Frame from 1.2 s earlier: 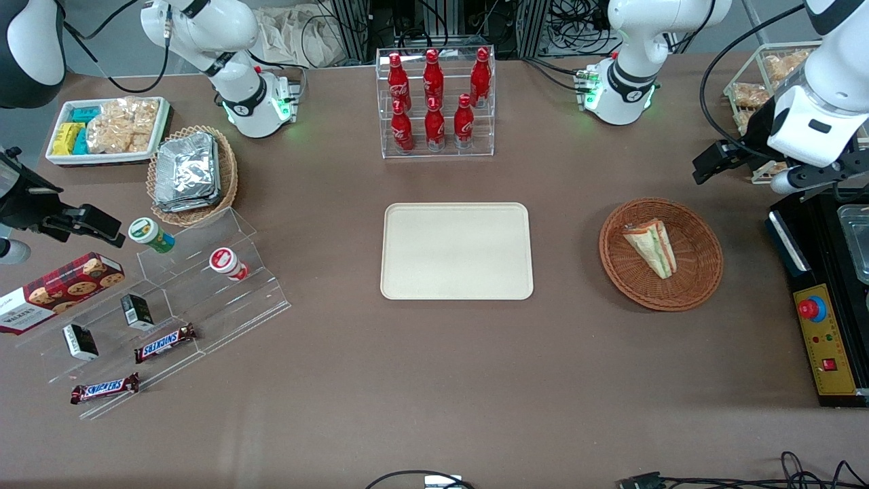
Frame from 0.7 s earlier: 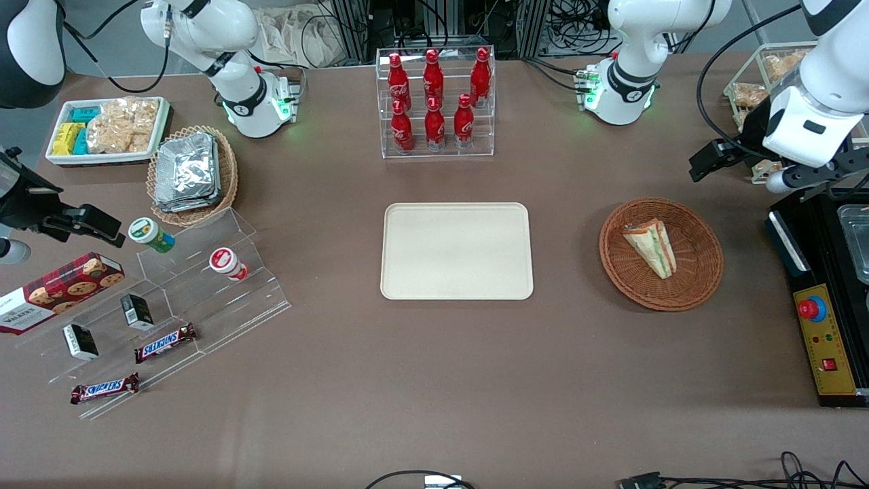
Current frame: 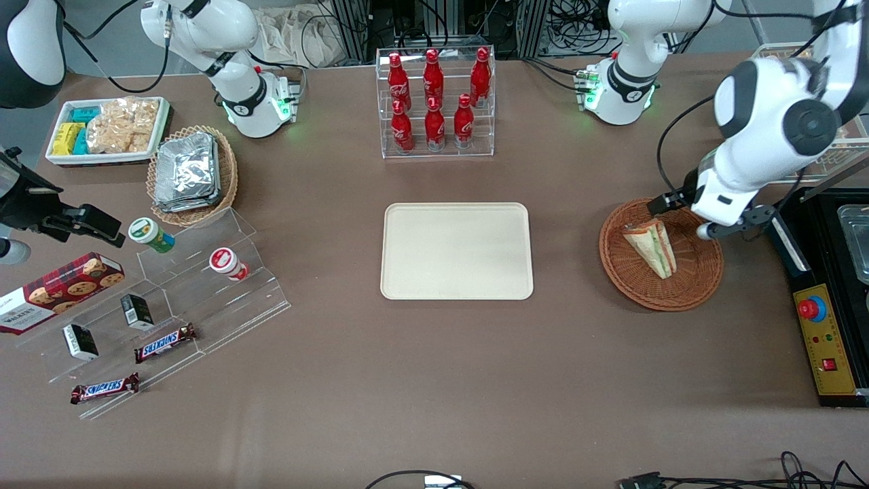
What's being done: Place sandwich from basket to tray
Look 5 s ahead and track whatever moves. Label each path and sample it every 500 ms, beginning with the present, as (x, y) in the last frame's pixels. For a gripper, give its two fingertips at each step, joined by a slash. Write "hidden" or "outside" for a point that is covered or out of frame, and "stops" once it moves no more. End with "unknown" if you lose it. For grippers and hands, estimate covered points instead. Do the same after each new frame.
wrapped triangular sandwich: (653, 247) (653, 247) (658, 247) (672, 243) (703, 216) (637, 216) (537, 224) (522, 245) (510, 261) stops
gripper: (653, 212)/(691, 199) (641, 236)/(673, 223) (639, 239)/(660, 231) (660, 232)/(672, 227) (718, 190)/(728, 187) (617, 194)/(628, 193) (528, 191)/(537, 192) (516, 223)/(523, 224) (507, 242)/(513, 242) (502, 243)/(528, 244) (550, 216)/(596, 211)

